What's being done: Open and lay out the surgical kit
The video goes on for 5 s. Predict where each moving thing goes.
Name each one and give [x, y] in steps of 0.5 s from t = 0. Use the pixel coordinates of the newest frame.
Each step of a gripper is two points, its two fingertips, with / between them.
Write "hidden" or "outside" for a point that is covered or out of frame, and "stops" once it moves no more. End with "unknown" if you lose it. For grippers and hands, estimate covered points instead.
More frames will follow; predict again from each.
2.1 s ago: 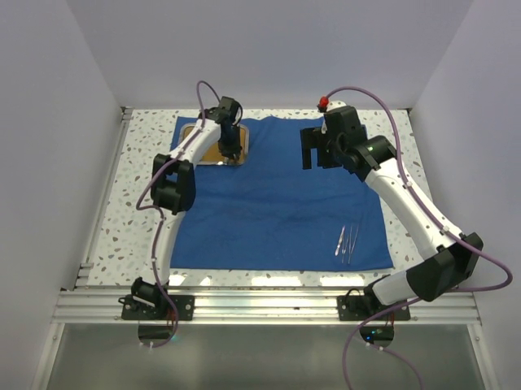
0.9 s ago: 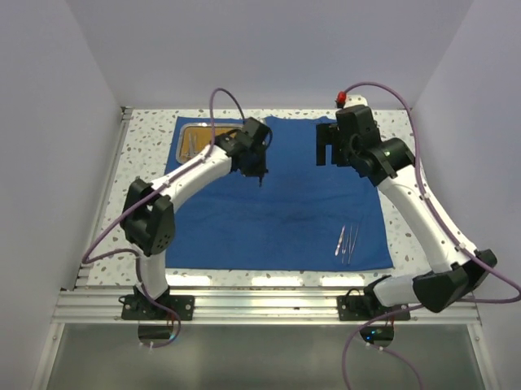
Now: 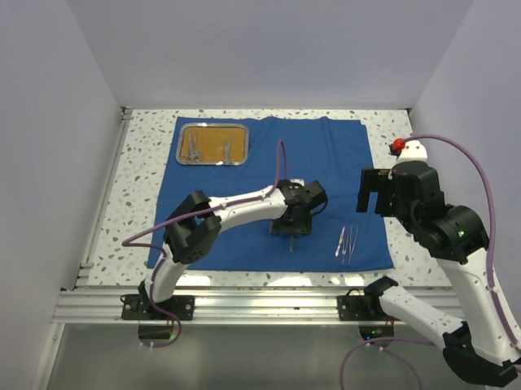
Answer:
steel scalpel handle: [227, 150] [227, 150] [225, 151] [224, 151] [223, 149] [244, 175] [277, 225] [282, 227] stops
robot's left gripper: [279, 233]/[301, 234] [221, 151]/[241, 147] [213, 154]/[231, 154] [222, 155]/[223, 155] [223, 145]/[224, 145] [229, 152]/[229, 152] [281, 226]/[282, 226] [279, 219]/[298, 219] [218, 137]/[234, 136] [216, 149]/[228, 149] [220, 154]/[223, 154]
robot's right gripper: [359, 194]/[396, 194] [359, 184]/[396, 185] [351, 175]/[388, 174] [353, 173]/[390, 171] [353, 173]/[390, 171] [351, 179]/[388, 178] [348, 190]/[383, 189] [352, 194]/[387, 193] [351, 191]/[386, 190] [347, 180]/[382, 179] [344, 179]/[379, 177]

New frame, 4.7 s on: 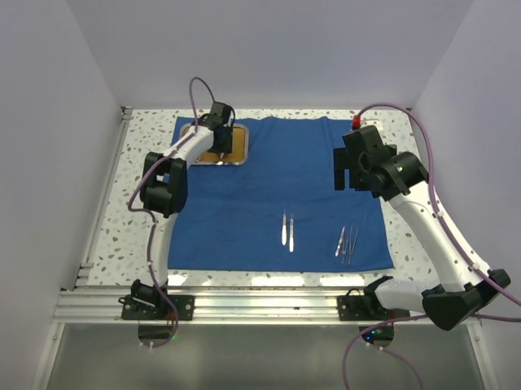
steel scalpel handle: [224, 150] [223, 150] [223, 148] [225, 147] [226, 149] [226, 149] [226, 149] [229, 150] [236, 153] [250, 164] [248, 172]
steel surgical scissors: [192, 148] [192, 148] [192, 148] hidden hidden [192, 148] hidden hidden hidden [211, 154] [210, 155]
long ring-handled forceps: [191, 147] [191, 147] [191, 147] hidden hidden [191, 147] hidden hidden hidden [209, 153] [208, 154]
small ring-handled forceps: [193, 147] [193, 147] [193, 147] hidden hidden [193, 147] hidden hidden hidden [212, 153] [211, 154]
steel tray with tan liner: [212, 144] [212, 144] [212, 144] [212, 144] [212, 144] [212, 144] [212, 144] [215, 144] [221, 146] [232, 152] [231, 153]
blue surgical drape: [273, 195] [273, 195] [273, 195] [273, 195] [273, 195] [273, 195] [273, 195] [273, 195] [275, 197] [281, 202] [281, 203]
robot's left gripper: [217, 153]/[226, 153] [221, 153]/[221, 153] [225, 144]/[225, 144] [225, 151]/[225, 151] [228, 150]/[241, 150] [219, 142]/[230, 142] [222, 144]/[228, 144] [228, 148]/[230, 148] [240, 152]/[241, 152] [253, 161]/[253, 161] [251, 169]/[251, 169]

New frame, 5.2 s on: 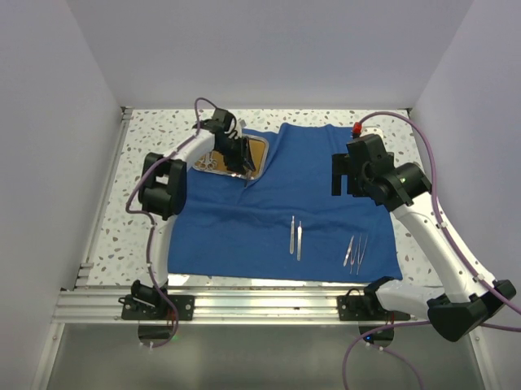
steel scalpel handle: [247, 175] [248, 176] [248, 175] [246, 169] [241, 161] [238, 161] stops
steel surgical scissors: [209, 155] [208, 155] [208, 154] [206, 152] [196, 150] [191, 149] [191, 149] hidden hidden [191, 149] [191, 149]
long ring-handled forceps: [208, 154] [207, 154] [207, 153] [204, 151] [195, 148] [190, 148] [190, 148] hidden hidden [190, 148] [190, 148]
small ring-handled forceps: [211, 154] [210, 154] [210, 153] [206, 151] [196, 148] [192, 148] [192, 148] hidden hidden hidden hidden
steel tray with tan liner: [231, 154] [230, 153] [229, 152] [226, 149] [218, 145] stops
robot's left gripper: [246, 173]/[254, 171] [230, 142]/[242, 140] [221, 150]/[230, 149] [216, 144]/[219, 144] [193, 138]/[197, 137] [191, 137]/[204, 135] [215, 137]/[229, 137] [225, 158]/[239, 158] [230, 154]/[243, 154] [237, 156]/[240, 156] [237, 156]/[237, 156]
robot's right gripper: [339, 186]/[373, 185] [339, 186]/[373, 185] [339, 188]/[372, 187] [337, 189]/[370, 187] [333, 190]/[365, 187] [331, 189]/[363, 186] [336, 190]/[370, 188] [343, 196]/[377, 195] stops

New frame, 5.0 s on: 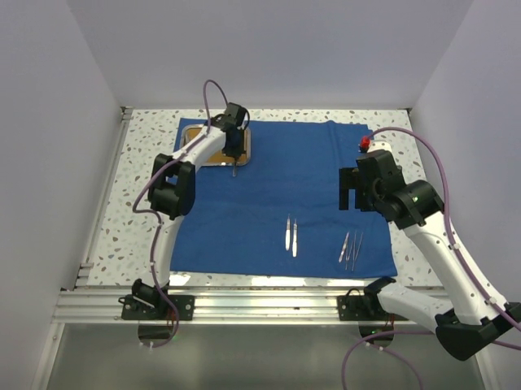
steel scalpel handle: [235, 161] [248, 157] [281, 235] [287, 241] stops
robot's left gripper: [237, 157]/[237, 157] [250, 146]/[250, 146] [283, 226]/[283, 226] [280, 218]/[298, 218] [195, 128]/[211, 125] [182, 132]/[196, 129] [180, 138]/[193, 135] [185, 141]/[190, 140] [188, 141]/[188, 141] [187, 131]/[187, 131] [187, 125]/[187, 125]
robot's right gripper: [345, 199]/[379, 197] [343, 200]/[376, 199] [350, 210]/[384, 210] [352, 214]/[386, 213] [349, 209]/[384, 208] [347, 194]/[382, 193] stops

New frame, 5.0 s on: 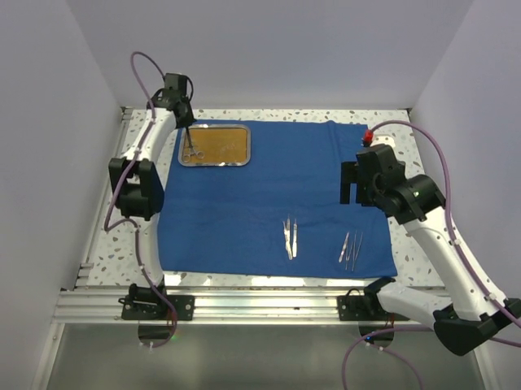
steel surgical scissors: [189, 141] [207, 196] [216, 241] [218, 246] stops
long ring-handled forceps: [191, 147] hidden [191, 147] [191, 147] [191, 147] [191, 147] [191, 147] [190, 148] [185, 151] [201, 229] [211, 242]
robot's left gripper: [187, 125]/[187, 125] [223, 191]/[223, 191] [219, 226]/[219, 226] [216, 182]/[233, 181] [193, 133]/[205, 132] [186, 134]/[196, 132] [189, 146]/[196, 146] [192, 142]/[192, 142] [187, 140]/[187, 140] [200, 229]/[200, 229] [200, 238]/[212, 236]
robot's right gripper: [347, 193]/[382, 193] [340, 197]/[374, 197] [341, 200]/[374, 199] [341, 201]/[375, 200] [345, 199]/[380, 199] [345, 195]/[379, 194] [342, 195]/[376, 194] [342, 194]/[376, 192] [341, 192]/[374, 191] [333, 197]/[365, 196] [331, 201]/[363, 199]

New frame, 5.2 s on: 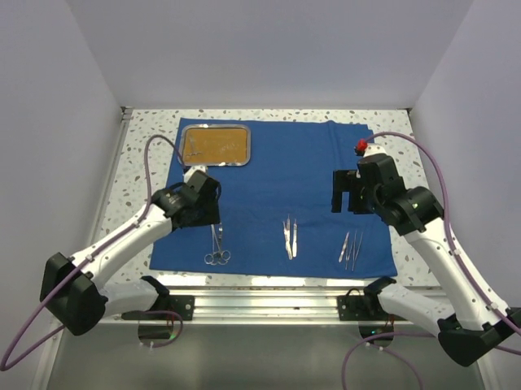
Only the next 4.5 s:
small ring-handled forceps: [192, 148] [192, 148] [192, 148] [192, 148] [192, 148] [191, 146] [192, 149] [204, 209] [201, 239] [203, 242]
robot's left gripper: [195, 221]/[214, 219] [190, 147]/[205, 146] [185, 130]/[199, 128] [190, 144]/[198, 143] [191, 144]/[192, 144] [192, 142]/[193, 142] [193, 139]/[194, 139] [208, 195]/[209, 195] [196, 228]/[212, 226] [197, 189]/[214, 187]
robot's right gripper: [333, 201]/[366, 200] [339, 200]/[372, 200] [338, 195]/[371, 193] [332, 190]/[365, 188] [333, 189]/[365, 185] [333, 188]/[365, 185] [332, 187]/[365, 184] [328, 193]/[360, 191] [330, 195]/[362, 194] [338, 197]/[370, 197]

